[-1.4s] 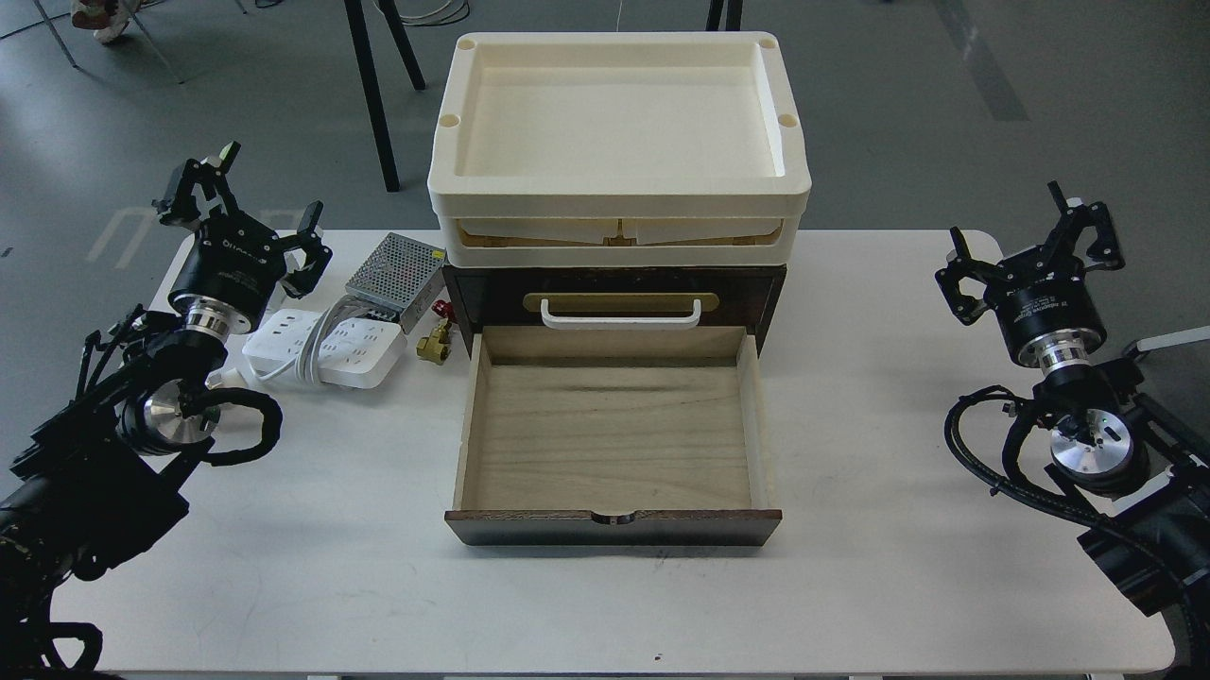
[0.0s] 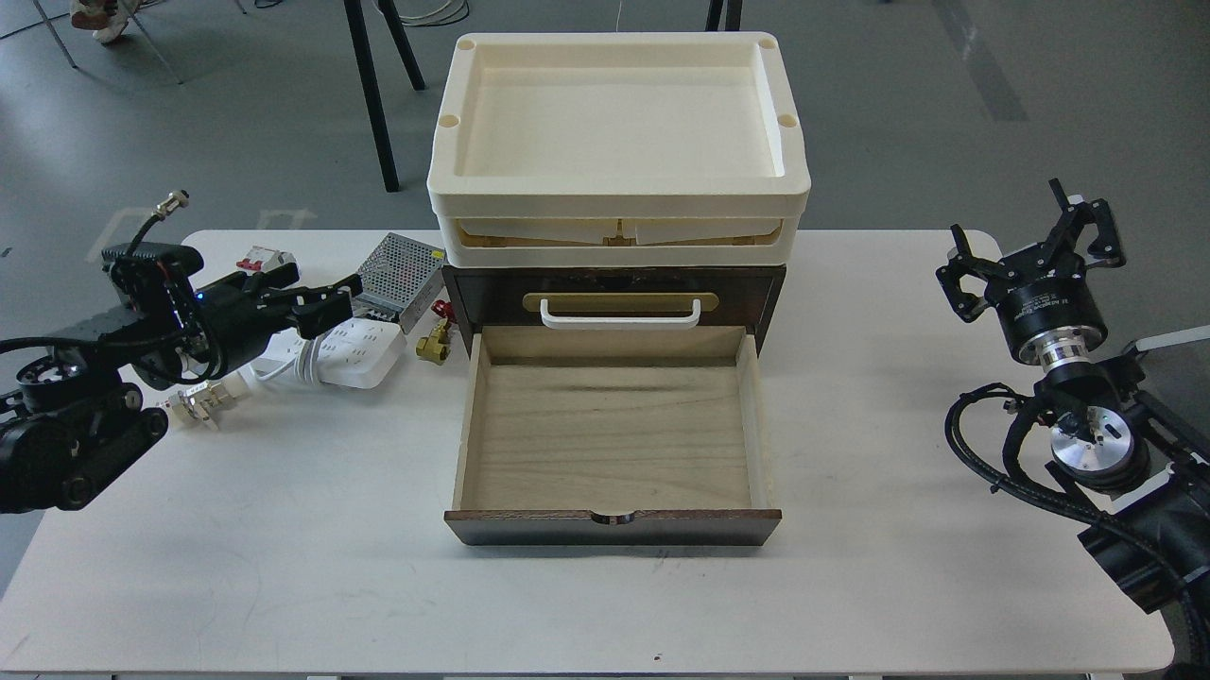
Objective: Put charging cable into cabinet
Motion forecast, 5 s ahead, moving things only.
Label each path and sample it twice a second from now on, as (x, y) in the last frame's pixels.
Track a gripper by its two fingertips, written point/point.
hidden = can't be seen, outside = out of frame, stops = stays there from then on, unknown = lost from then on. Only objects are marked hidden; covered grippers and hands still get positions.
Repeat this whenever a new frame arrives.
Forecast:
white power strip with coiled cable: (325, 349) (327, 349) (332, 337) (231, 211) hidden (565, 300) (587, 362) (609, 421) (590, 435) stops
robot's left gripper: (352, 291)/(299, 282) (343, 325)/(328, 321) (336, 317)/(335, 316) (213, 180)/(212, 180) outside (570, 130)/(569, 129) (586, 424)/(586, 423) (593, 374)/(592, 373) (595, 385)/(557, 354) (544, 115)/(520, 134) outside

